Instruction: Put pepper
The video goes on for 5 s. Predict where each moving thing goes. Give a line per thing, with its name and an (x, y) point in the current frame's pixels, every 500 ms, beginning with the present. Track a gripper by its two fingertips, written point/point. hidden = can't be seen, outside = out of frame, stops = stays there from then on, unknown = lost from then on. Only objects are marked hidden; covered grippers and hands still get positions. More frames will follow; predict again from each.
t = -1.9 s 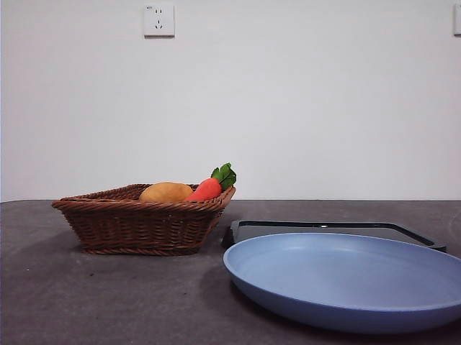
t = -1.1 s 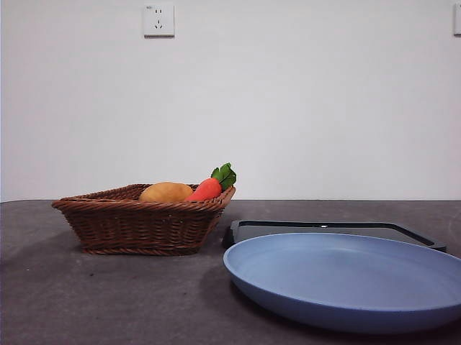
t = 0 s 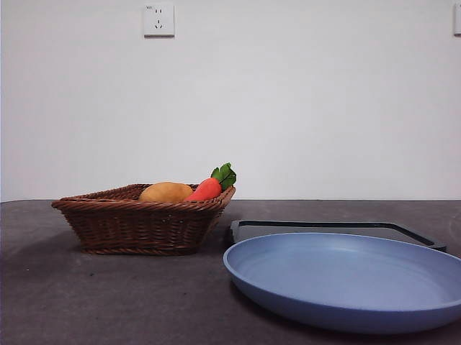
blue plate: (352, 281) (352, 281) (352, 281) (352, 278) (352, 259) (382, 128) (390, 106) (385, 112) (363, 137) (310, 155) (291, 165)
green pepper: hidden hidden hidden hidden hidden hidden hidden hidden (183, 129) (238, 141) (261, 153)
left gripper: outside outside outside outside (36, 32)/(76, 0) (105, 139)/(150, 121) (119, 215)/(165, 208) (143, 196)/(164, 190) (166, 132)/(184, 121) (218, 144)/(240, 144) (235, 149)/(267, 152)
right gripper: outside outside outside (407, 256)/(435, 259) (421, 226)/(431, 231) (459, 108)/(459, 113) outside outside (438, 120)/(447, 127) (387, 149)/(395, 154) (370, 162)/(378, 168)

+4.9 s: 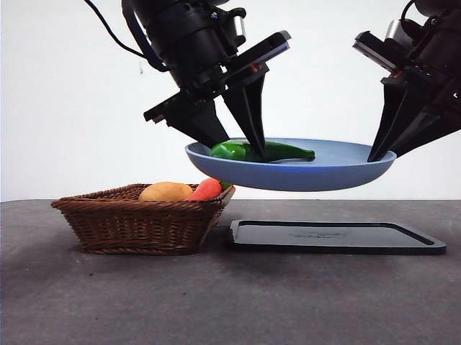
blue plate: (290, 164) (299, 174) (318, 201) (331, 223) stops
green pepper: (259, 152) (278, 162) (301, 192) (319, 215) stops
left gripper: (232, 149)/(263, 156) (250, 145)/(293, 132) outside outside outside outside outside outside outside outside outside
right gripper: (369, 162)/(377, 167) (379, 170)/(388, 175) (389, 200)/(396, 205) (393, 223)/(405, 230) (393, 188)/(425, 203) (415, 109)/(449, 124) outside outside outside outside outside

